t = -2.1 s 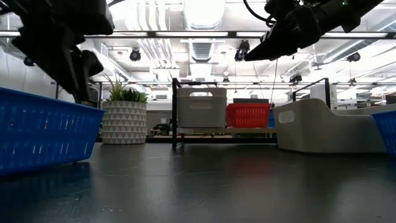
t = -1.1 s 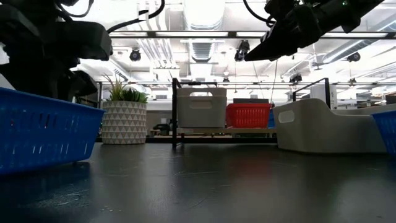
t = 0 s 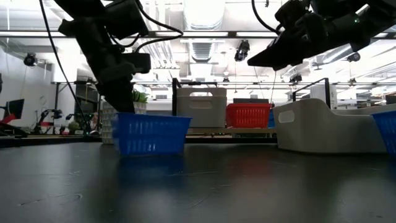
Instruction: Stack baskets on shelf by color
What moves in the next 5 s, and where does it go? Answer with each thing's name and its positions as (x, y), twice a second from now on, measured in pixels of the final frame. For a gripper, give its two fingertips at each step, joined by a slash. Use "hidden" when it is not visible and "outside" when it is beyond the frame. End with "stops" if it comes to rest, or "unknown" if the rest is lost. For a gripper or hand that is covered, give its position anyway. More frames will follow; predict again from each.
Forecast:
blue plastic basket: (150, 134) (150, 134) (150, 134) (150, 134) (154, 130) (164, 121) (174, 112) (205, 69) (246, 56) (271, 79) (282, 92)
left gripper: (129, 123)/(132, 121) (138, 105)/(142, 103) (139, 88)/(142, 86) (135, 72)/(137, 69) (133, 63)/(134, 59) (133, 64)/(135, 61) (133, 66)/(135, 63) stops
right gripper: (249, 65)/(247, 61) (238, 53)/(236, 48) (213, 60)/(211, 55) (179, 80)/(176, 76) (161, 90)/(158, 87) (166, 85)/(164, 81) (172, 81)/(170, 76) (203, 44)/(203, 40) (244, 39)/(243, 37) (266, 68)/(265, 66) (276, 83)/(276, 81)

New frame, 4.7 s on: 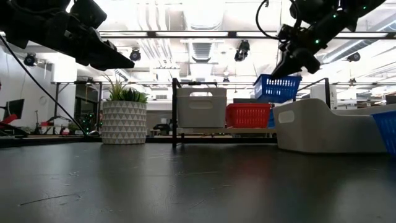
blue plastic basket: (278, 89) (285, 95) (287, 99) (289, 104) (292, 109) (294, 113) stops
right gripper: (271, 79)/(270, 77) (280, 85)/(280, 83) (281, 90)/(281, 88) (283, 94)/(281, 92) (284, 93)/(280, 90) (282, 82)/(279, 79) (280, 84)/(277, 81) (285, 100)/(284, 98) (284, 100)/(282, 98) (272, 83)/(270, 81) (267, 60)/(264, 57)

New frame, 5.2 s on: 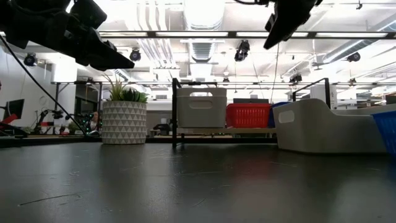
grey bin with handles: (337, 127) (337, 127) (337, 127) (337, 127) (337, 127) (315, 128) (286, 128) (286, 128) (286, 128) (255, 127) (237, 124)
right gripper: (267, 50)/(264, 47) outside (353, 59)/(350, 57) (324, 69)/(317, 65) (298, 96)/(293, 92) (266, 101)/(262, 96) (250, 86)/(243, 78) (325, 78)/(322, 75) (347, 99)/(345, 98) outside outside

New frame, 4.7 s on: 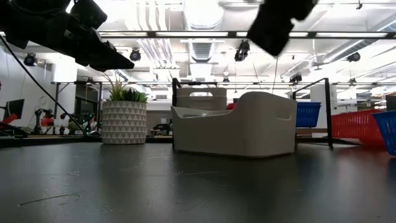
grey bin with handles: (235, 126) (239, 122) (243, 118) (246, 114) (227, 62) (217, 38) (219, 54) (207, 70) (204, 84) (203, 92) (202, 99)
right gripper: outside outside outside (257, 95)/(259, 90) outside outside (210, 36)/(211, 33) (199, 56)/(200, 53) (195, 66)/(196, 63) (189, 58)/(189, 55) (184, 50)/(183, 47)

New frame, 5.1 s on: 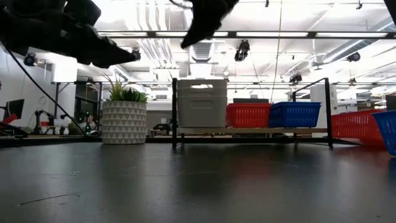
left gripper: (134, 60)/(136, 57) (134, 60)/(136, 57) (134, 59)/(136, 56) (136, 55)/(137, 52) (137, 55)/(138, 51) (137, 55)/(138, 51) (139, 48)/(140, 45) (153, 48)/(152, 42) (167, 59)/(166, 53) (176, 62)/(176, 56) (179, 61)/(179, 55)
right gripper: (183, 49)/(181, 45) (190, 26)/(187, 23) (231, 40)/(220, 14) (299, 79)/(296, 76) (293, 106)/(291, 104) (285, 110)/(283, 108) (264, 89)/(263, 87) (233, 65)/(231, 61) (234, 68)/(232, 64) (229, 59)/(227, 56) (248, 60)/(224, 47)

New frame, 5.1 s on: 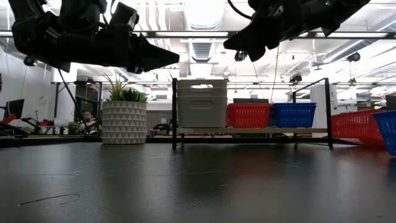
blue plastic basket: (389, 132) (389, 132) (389, 132) (389, 132) (389, 132) (389, 132) (389, 132) (389, 132) (389, 132) (388, 132) (357, 87)
left gripper: (179, 61)/(179, 55) (179, 56)/(179, 51) (179, 51)/(179, 47) (179, 49)/(179, 44) (180, 48)/(180, 43) (181, 45)/(181, 40) (182, 42)/(182, 38) (183, 40)/(183, 35) (183, 38)/(184, 33) (184, 36)/(184, 31) (183, 28)/(183, 24)
right gripper: (253, 61)/(224, 45) (311, 63)/(295, 54) (357, 65)/(351, 61) outside outside outside outside outside outside outside (362, 44)/(361, 37)

